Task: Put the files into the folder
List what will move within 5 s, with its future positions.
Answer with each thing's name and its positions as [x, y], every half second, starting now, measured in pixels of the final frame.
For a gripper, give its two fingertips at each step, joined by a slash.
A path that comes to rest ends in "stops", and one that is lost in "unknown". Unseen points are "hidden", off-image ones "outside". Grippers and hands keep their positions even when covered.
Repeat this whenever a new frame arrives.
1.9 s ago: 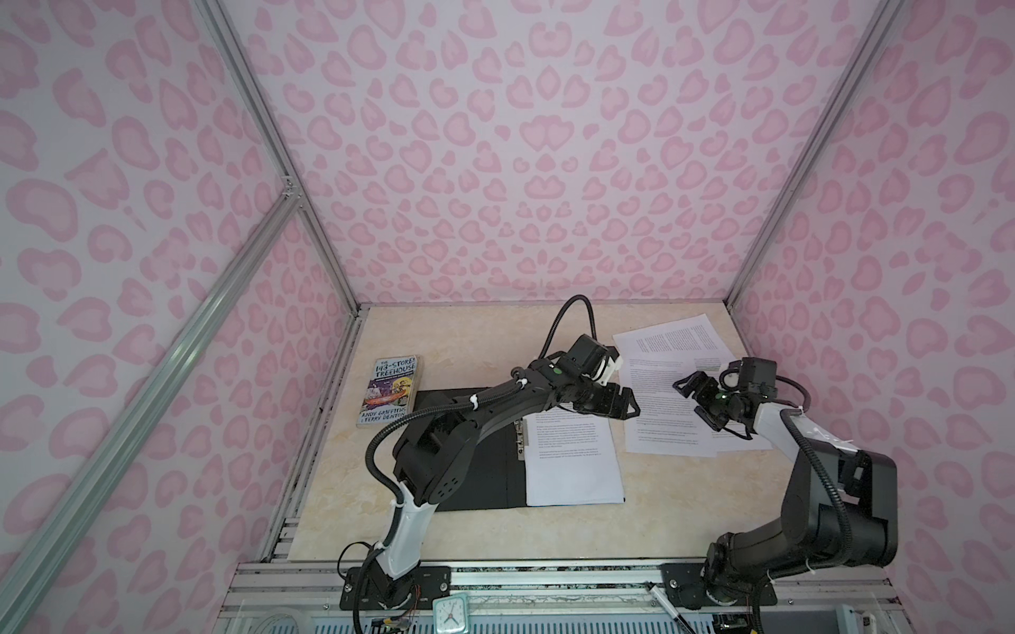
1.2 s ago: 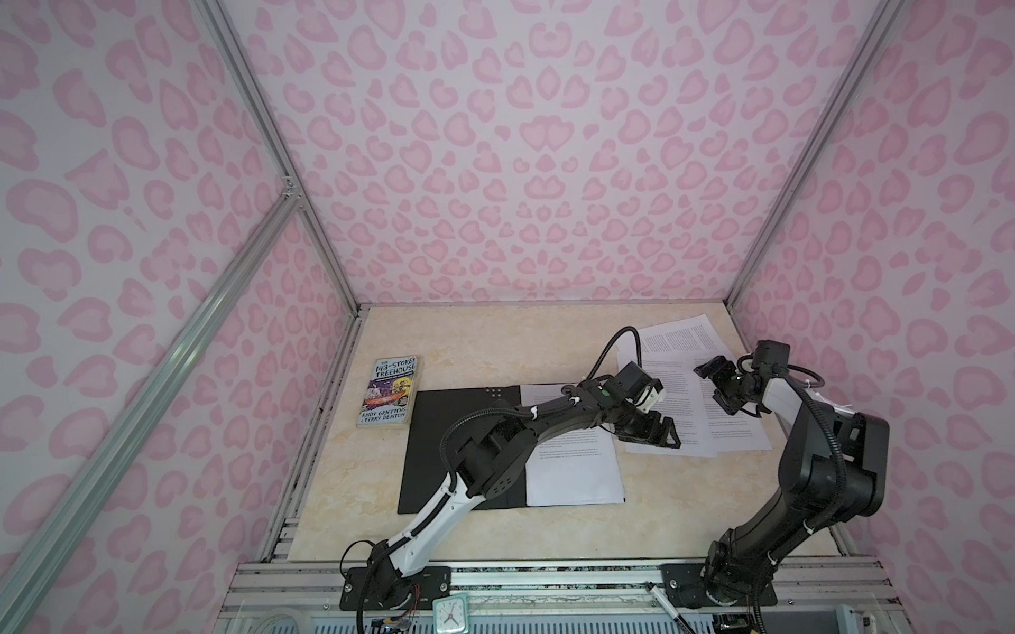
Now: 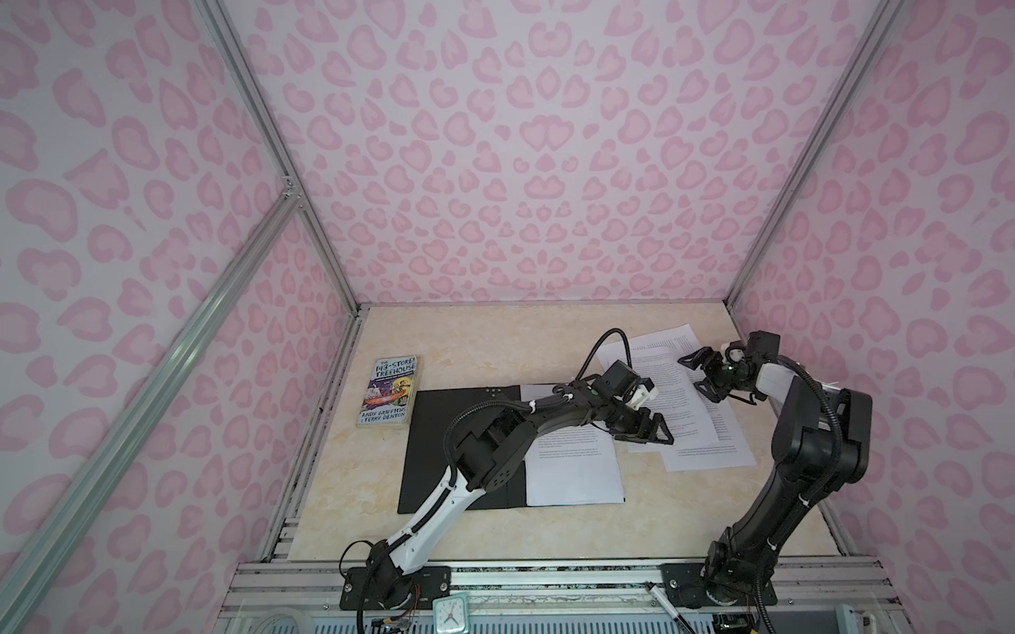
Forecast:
white printed sheet: [665, 398] [664, 397] [662, 394] [661, 392] [659, 389] [658, 385] [652, 378] [646, 341] [580, 367] [569, 439] [569, 439]
robot's left gripper: [645, 443]/[671, 445] [644, 443]/[669, 446] [643, 443]/[668, 446] [642, 442]/[668, 445] [645, 435]/[670, 436] [655, 401]/[679, 408] [608, 365]/[632, 399] [488, 322]/[532, 324] [430, 385]/[474, 384] [439, 399]/[482, 402] [443, 400]/[486, 405]
robot's right gripper: [679, 361]/[692, 383] [681, 371]/[690, 396] [680, 379]/[690, 391] [684, 382]/[686, 385] [687, 383]/[688, 384] [694, 375]/[695, 376] [682, 367]/[683, 368] [631, 330]/[632, 331] [610, 371]/[611, 372] [596, 421]/[597, 422] [594, 427]/[595, 427]

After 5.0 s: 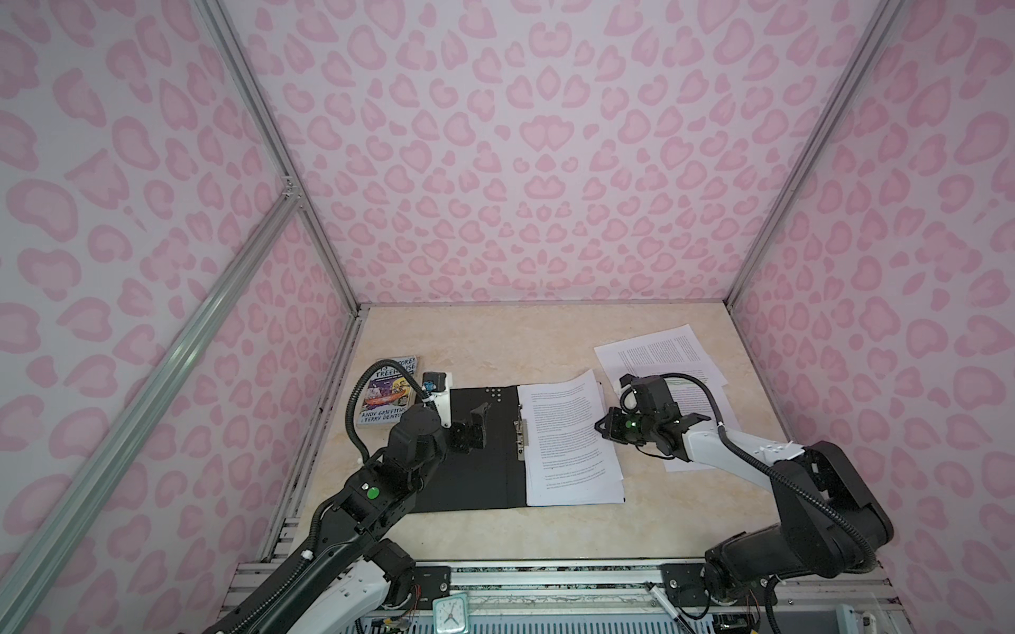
printed sheet with green highlight: [695, 415] [695, 415] [695, 415] [695, 415] [695, 415] [695, 415] [692, 415] [677, 414] [663, 412] stops
robot's left gripper: [443, 400]/[486, 405] [445, 400]/[487, 405] [445, 401]/[488, 406] [445, 401]/[488, 406] [445, 401]/[488, 406] [449, 401]/[491, 407] [527, 419]/[561, 427] [596, 429]/[629, 437] [636, 432]/[669, 439] [635, 448]/[667, 452] [641, 450]/[672, 453]
robot's right gripper: [595, 426]/[596, 426] [597, 432]/[598, 432] [594, 433]/[595, 434] [594, 435]/[595, 436] [591, 435]/[607, 442] [624, 412]/[658, 428] [709, 405]/[735, 434] [671, 411]/[694, 437] [694, 374]/[714, 401] [692, 363]/[710, 387] [686, 374]/[702, 400]

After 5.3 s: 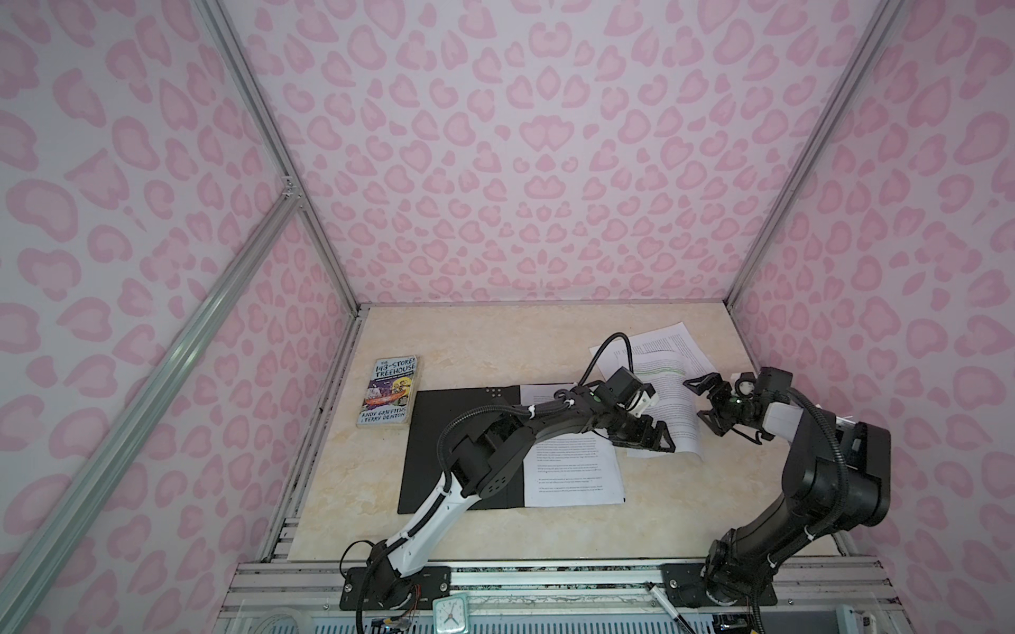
printed sheet with green highlight: [658, 406] [661, 408] [665, 408] [666, 406] [666, 405] [665, 404] [663, 403] [660, 402] [661, 401] [678, 383] [654, 342]
robot's left gripper: [642, 450]/[672, 454] [642, 451]/[671, 454] [641, 449]/[669, 453] [641, 451]/[668, 454] [642, 452]/[669, 454] [643, 450]/[670, 454] [638, 440]/[667, 446] [639, 415]/[666, 428] [621, 397]/[646, 419] [597, 329]/[628, 368] [543, 357]/[579, 392]
robot's right gripper: [685, 383]/[698, 412] [678, 405]/[688, 436] [703, 424]/[720, 459] [683, 413]/[698, 444] [667, 412]/[677, 443] [673, 427]/[677, 438] [687, 415]/[687, 416] [687, 423]/[688, 423] [686, 421]/[687, 422] [699, 398]/[700, 399] [658, 314]/[658, 314]

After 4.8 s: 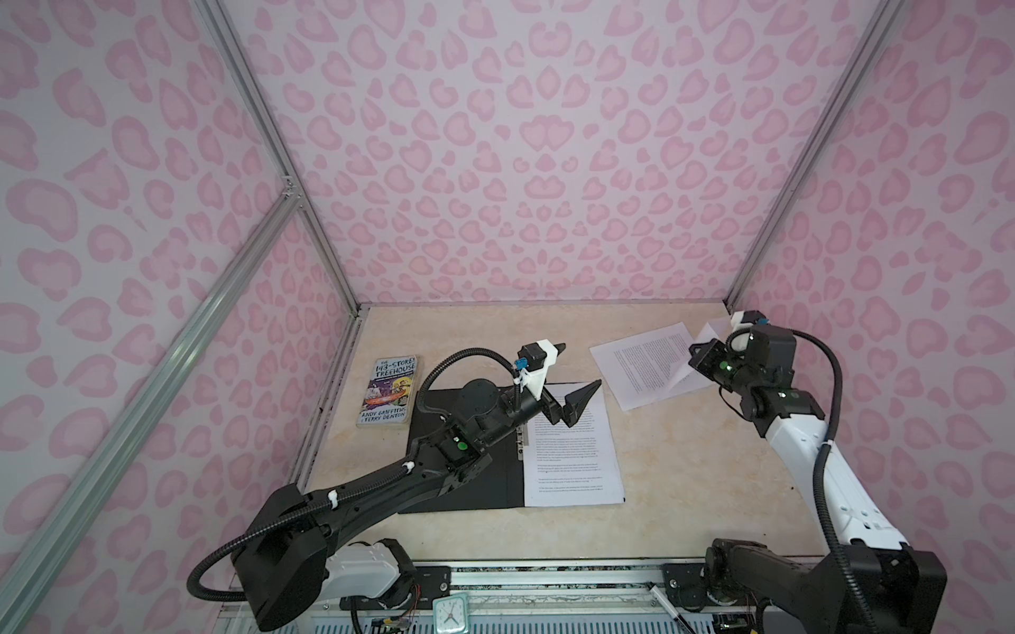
printed sheet with green highlight: [693, 358] [608, 329] [579, 351] [582, 373] [574, 374] [569, 366] [553, 368] [512, 427] [504, 435] stops
robot's left gripper: [567, 347]/[601, 383] [486, 352]/[528, 376] [485, 325]/[520, 351] [534, 319]/[549, 354] [550, 339]/[555, 356] [561, 359]/[561, 361] [522, 350]/[523, 350] [476, 411]/[477, 410] [464, 423]/[465, 423] stops
robot's right gripper: [690, 346]/[691, 347] [588, 300]/[588, 300] [594, 336]/[595, 336] [595, 356]/[595, 355] [592, 359]/[593, 358] [589, 359]/[595, 349] [639, 324]/[681, 315] [589, 386]/[619, 389] [544, 415]/[571, 418] [521, 429]/[538, 432] [524, 427]/[527, 427]

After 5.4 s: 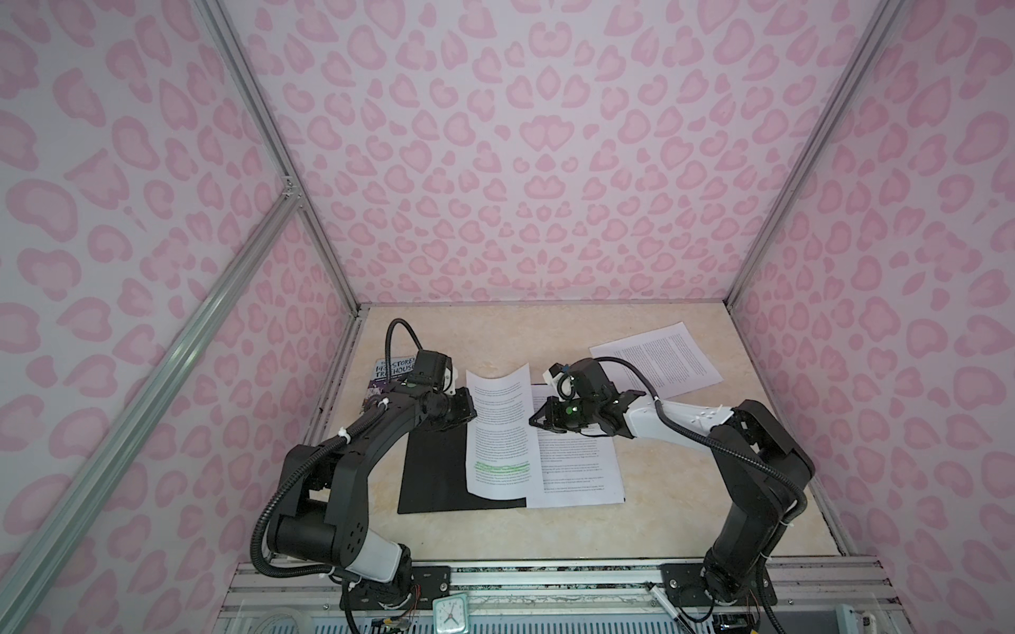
printed sheet with green highlight: [503, 434] [551, 430] [572, 442] stops
white printed sheet: [655, 365] [655, 365] [655, 365] [655, 365] [655, 365] [655, 365] [655, 365] [657, 369] [667, 386] [684, 406] [685, 407]
robot's left gripper: [472, 415]/[477, 413] [451, 396]/[482, 388] [446, 413]/[478, 405] [446, 413]/[478, 406] [447, 414]/[479, 407] [447, 414]/[479, 407] [445, 407]/[480, 399] [449, 408]/[484, 399] [457, 405]/[489, 396] [474, 400]/[502, 392] [526, 420]/[555, 420]
robot's right gripper: [530, 421]/[531, 421] [600, 417]/[601, 418] [608, 424]/[609, 424] [596, 425]/[597, 425] [594, 425]/[594, 425] [604, 410]/[630, 417] [630, 370]/[652, 384] [624, 371]/[645, 384] [653, 388]/[671, 406] [680, 389]/[697, 410] [677, 372]/[693, 390]

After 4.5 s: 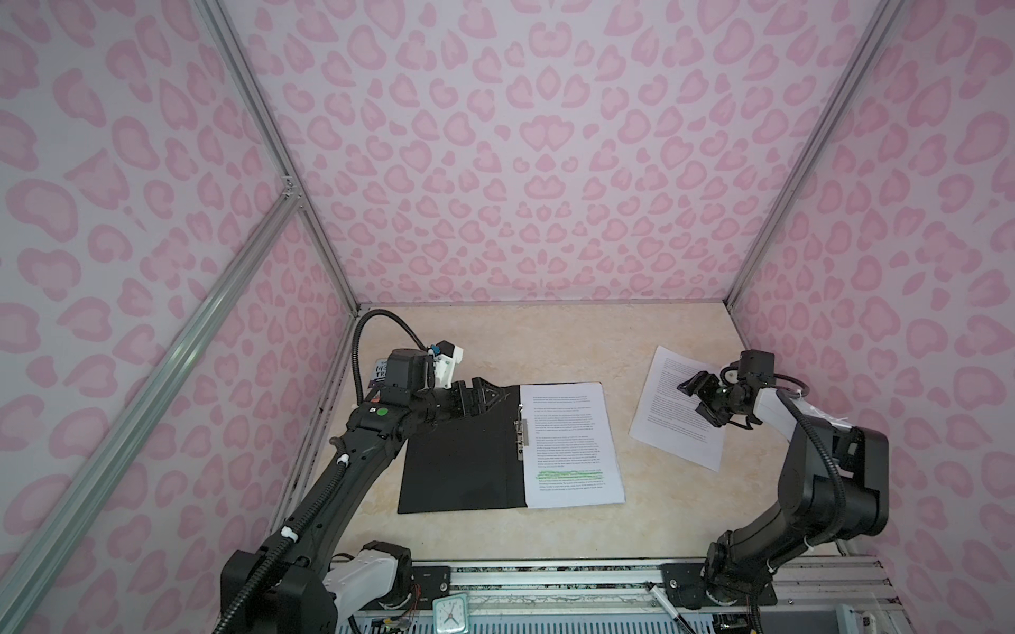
robot's left gripper: [476, 401]/[504, 393] [530, 421]/[559, 421] [595, 418]/[626, 423] [630, 414]/[661, 421] [630, 419]/[661, 424] [629, 415]/[659, 420] [628, 411]/[658, 418] [625, 409]/[654, 420] [629, 392]/[658, 406] [632, 383]/[662, 395] [629, 387]/[658, 396]
robot's right gripper: [679, 386]/[696, 407] [676, 372]/[692, 391] [687, 378]/[701, 399] [707, 415]/[720, 440] [700, 417]/[711, 441] stops

